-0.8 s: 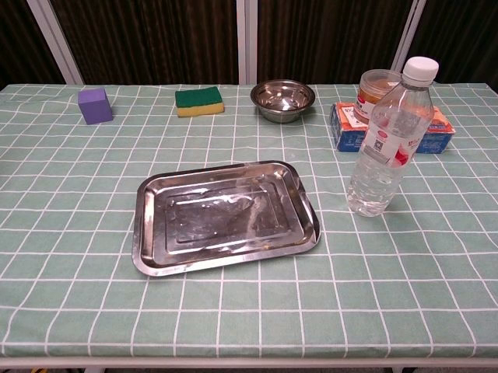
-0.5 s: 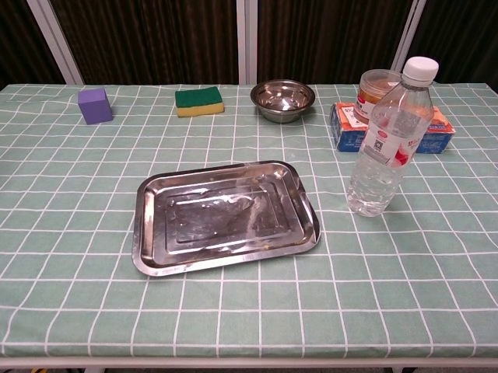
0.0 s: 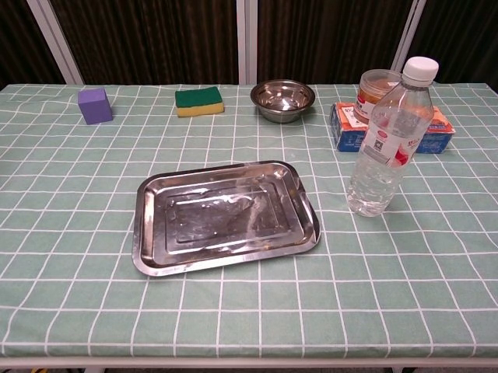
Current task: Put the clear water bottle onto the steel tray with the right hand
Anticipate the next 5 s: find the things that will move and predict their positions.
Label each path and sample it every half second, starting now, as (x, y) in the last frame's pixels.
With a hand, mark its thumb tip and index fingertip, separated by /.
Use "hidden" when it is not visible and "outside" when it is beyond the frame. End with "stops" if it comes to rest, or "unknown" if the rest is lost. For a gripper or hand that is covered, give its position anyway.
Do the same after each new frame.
clear water bottle: (391, 140) (391, 140) (391, 140) (391, 136) (381, 67) (371, 31) (373, 59) (304, 81) (286, 86) (254, 117) (238, 150)
right robot hand: outside (402, 169)/(405, 96) (369, 161)/(371, 94) (360, 145)/(367, 115) (344, 73)/(353, 47) (333, 34)/(343, 12) (337, 64)/(346, 41) (268, 89)/(282, 64) (249, 93)/(262, 68) (218, 132)/(230, 103) (206, 173)/(204, 126)

